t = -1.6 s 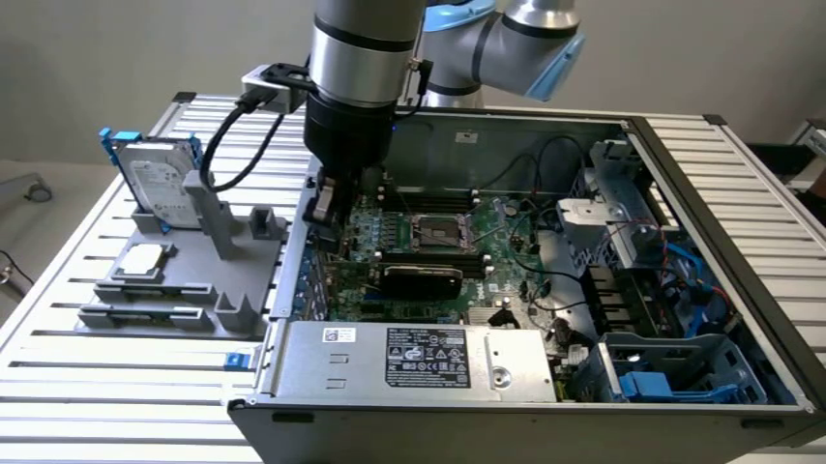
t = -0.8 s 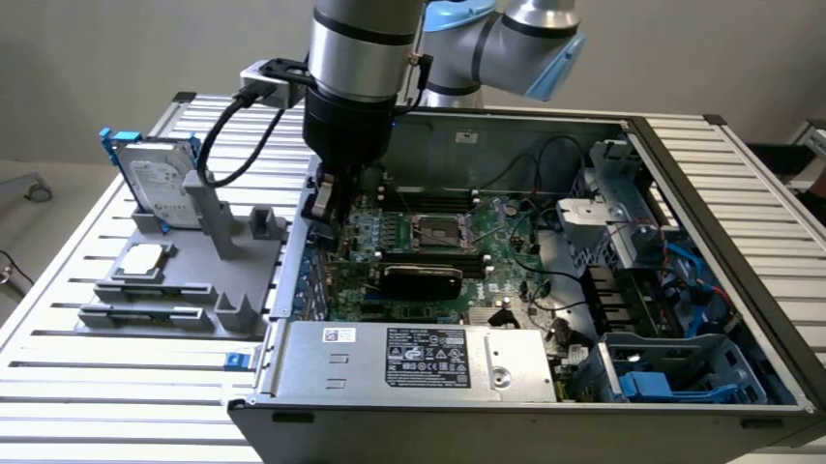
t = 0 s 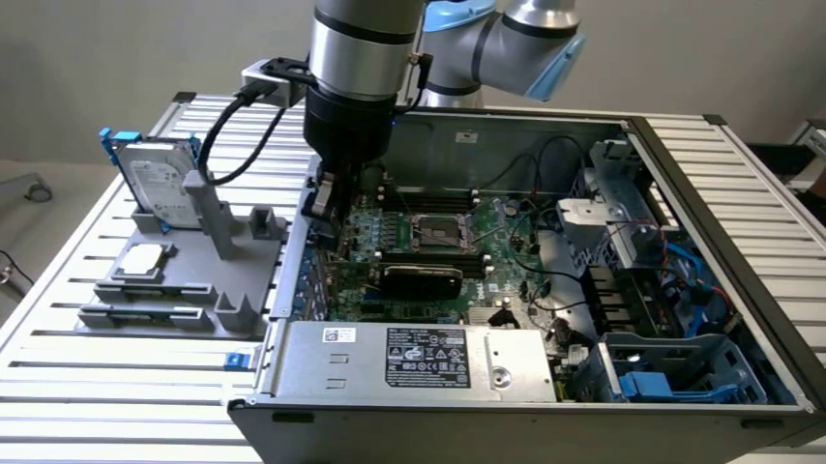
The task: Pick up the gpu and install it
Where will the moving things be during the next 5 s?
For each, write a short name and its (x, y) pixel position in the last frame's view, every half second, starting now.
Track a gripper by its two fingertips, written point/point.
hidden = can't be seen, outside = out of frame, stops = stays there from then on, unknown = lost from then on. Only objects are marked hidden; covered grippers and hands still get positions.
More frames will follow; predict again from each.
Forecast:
gripper: (329, 245)/(328, 247) (329, 245)/(328, 247) (329, 246)/(328, 247) (329, 246)/(328, 248) (329, 247)/(328, 249) (329, 248)/(328, 249) (328, 241)/(327, 243) (329, 234)/(328, 236) (339, 235)/(338, 237) (357, 235)/(356, 237) (372, 234)/(371, 236)

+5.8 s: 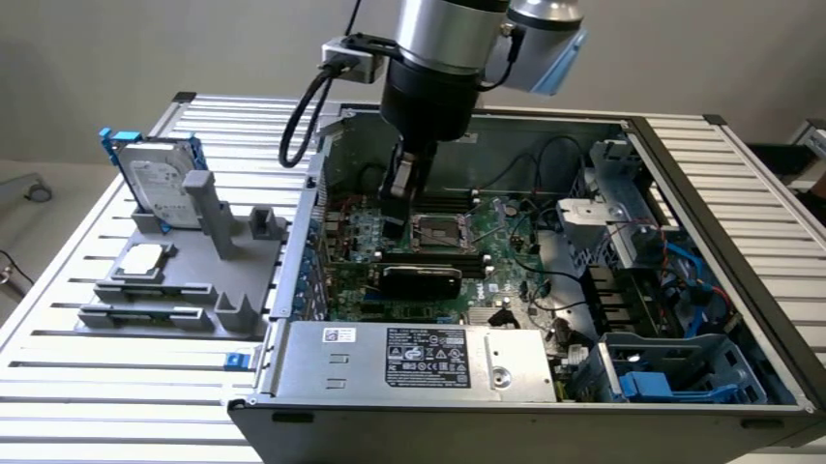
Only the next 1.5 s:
gripper: (394, 233)/(394, 235) (408, 232)/(407, 234) (412, 229)/(411, 231) (412, 226)/(412, 228)

